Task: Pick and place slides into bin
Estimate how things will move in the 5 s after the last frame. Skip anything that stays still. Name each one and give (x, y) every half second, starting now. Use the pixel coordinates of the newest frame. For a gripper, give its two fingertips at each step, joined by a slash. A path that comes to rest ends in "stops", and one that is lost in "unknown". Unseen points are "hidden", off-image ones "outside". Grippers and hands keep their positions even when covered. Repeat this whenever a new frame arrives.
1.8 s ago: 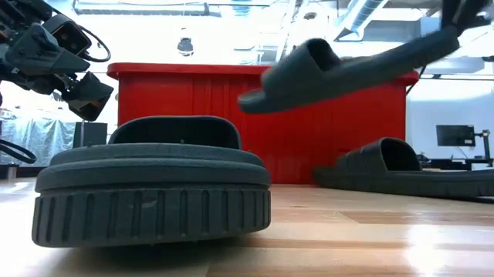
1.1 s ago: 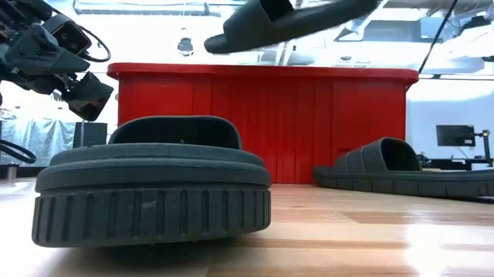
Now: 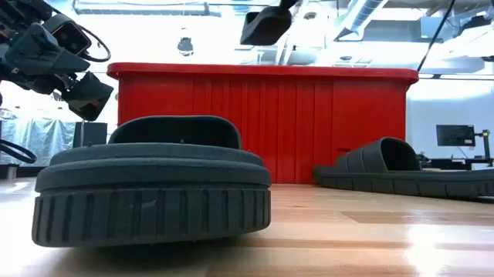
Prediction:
black slide sandal: (266, 26) (257, 43) (244, 71) hidden hidden hidden hidden hidden hidden hidden hidden
robot's right gripper: (282, 12)/(282, 12) (267, 29)/(267, 29) (245, 77)/(245, 77) (238, 112)/(238, 112) (233, 131)/(233, 131) (230, 134)/(230, 134) (230, 134)/(231, 133) (229, 134)/(230, 133) (229, 135)/(231, 132) (232, 129)/(233, 124) (227, 82)/(229, 77)

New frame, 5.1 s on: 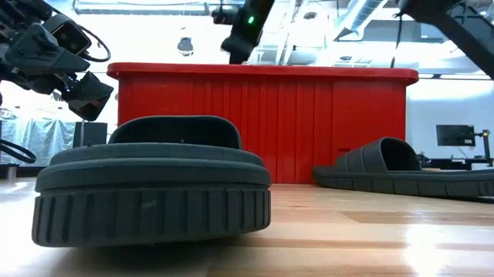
robot's right gripper: (232, 68)/(235, 64) (277, 4)/(279, 3) outside outside outside outside/(480, 61) outside outside outside outside outside

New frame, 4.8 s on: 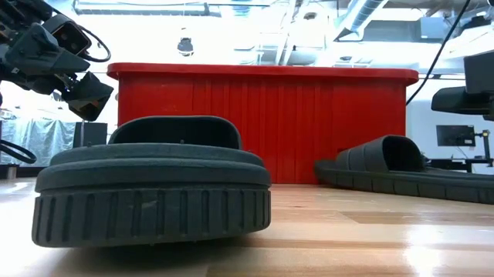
black slide sandal: (405, 172) (405, 172) (405, 172) (407, 146) (389, 61) (329, 14) (300, 24) (299, 55) (316, 69) hidden hidden
robot's right gripper: outside outside outside outside outside outside outside (325, 40)/(325, 40) (325, 69)/(325, 69) (320, 102)/(320, 102) (327, 122)/(327, 122)

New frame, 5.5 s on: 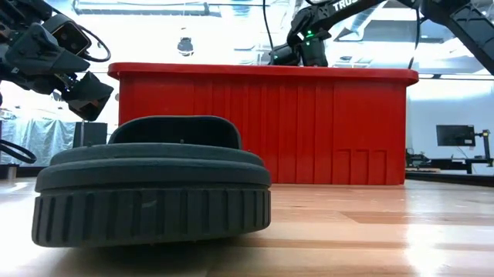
robot's right gripper: (328, 123)/(328, 123) (327, 123)/(327, 123) (327, 123)/(327, 123) (335, 112)/(335, 112) (321, 45)/(321, 49) outside outside outside outside outside outside

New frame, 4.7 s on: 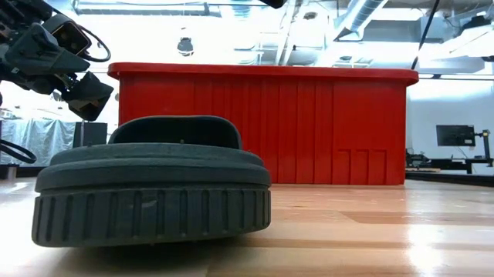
black slide sandal: (154, 183) (154, 183) (154, 183) (154, 183) (154, 183) (154, 183) (154, 183) (156, 191) (163, 199) (173, 203) (173, 203)
robot's right gripper: outside outside outside/(199, 0) (201, 22)/(196, 64) (204, 31)/(198, 70) outside/(176, 30) outside/(168, 34) (173, 72)/(182, 113) (202, 161)/(204, 175) (254, 243)/(237, 239) (240, 263)/(225, 249)

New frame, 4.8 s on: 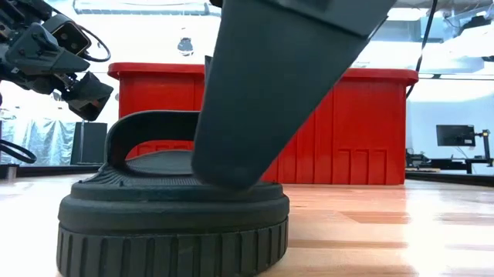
black slide sandal: (173, 203) (172, 203) (172, 204) (172, 204) (180, 199) (189, 158) (199, 97) (208, 37) (227, 17) (254, 26) (280, 35)
robot's right gripper: (245, 237)/(228, 238) (216, 263)/(212, 242) outside/(207, 263) (193, 273)/(194, 270) (186, 273)/(186, 273) (178, 159)/(178, 159) outside outside outside outside outside

